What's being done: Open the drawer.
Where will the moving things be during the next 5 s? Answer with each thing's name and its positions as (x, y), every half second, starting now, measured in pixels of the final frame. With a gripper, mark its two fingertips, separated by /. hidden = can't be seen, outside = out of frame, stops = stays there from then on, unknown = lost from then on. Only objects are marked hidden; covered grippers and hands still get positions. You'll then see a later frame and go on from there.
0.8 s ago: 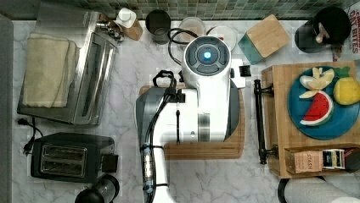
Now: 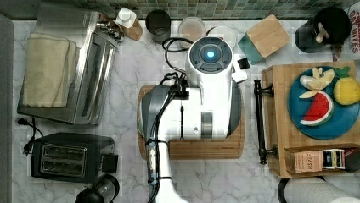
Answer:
wooden drawer with black handle: (303, 120) (303, 120) (303, 120) (303, 120) (303, 120) (303, 120) (303, 120) (303, 120) (302, 120) (300, 120) (294, 120)
gripper: (219, 100)/(193, 89) (239, 102)/(211, 103) (274, 108)/(247, 108) (277, 121)/(251, 119) (266, 116)/(241, 116) (267, 109)/(242, 107) (273, 111)/(249, 110) (270, 109)/(246, 106) (264, 114)/(241, 111) (263, 115)/(240, 113) (259, 115)/(237, 111)

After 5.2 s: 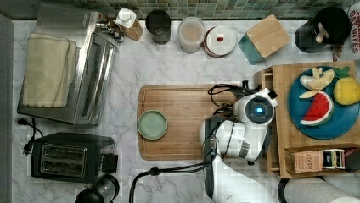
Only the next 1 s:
wooden drawer with black handle: (292, 121) (262, 122) (249, 123)
gripper: (251, 113)/(229, 109) (218, 115)/(196, 112) (204, 115)/(182, 113)

